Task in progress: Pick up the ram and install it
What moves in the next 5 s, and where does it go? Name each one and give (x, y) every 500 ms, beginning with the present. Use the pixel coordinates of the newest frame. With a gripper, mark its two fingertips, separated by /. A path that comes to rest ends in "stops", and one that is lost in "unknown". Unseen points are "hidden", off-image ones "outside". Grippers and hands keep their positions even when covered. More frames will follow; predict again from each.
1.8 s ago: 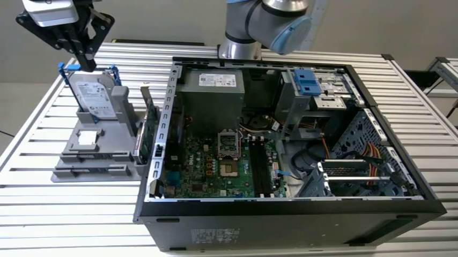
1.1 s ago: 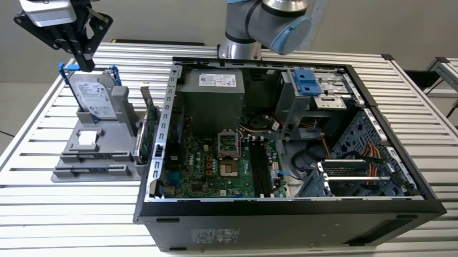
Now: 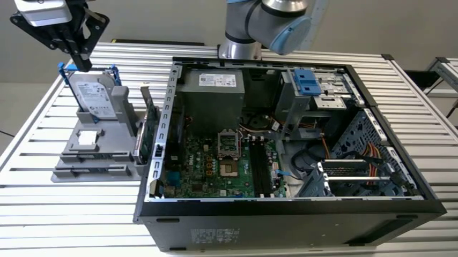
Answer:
gripper: (85, 68)/(85, 68) (81, 67)/(81, 67) (76, 67)/(76, 67) (74, 67)/(74, 67) (73, 67)/(73, 67) (72, 68)/(72, 68) (71, 70)/(71, 70) (70, 73)/(70, 73) (69, 75)/(69, 75) stops

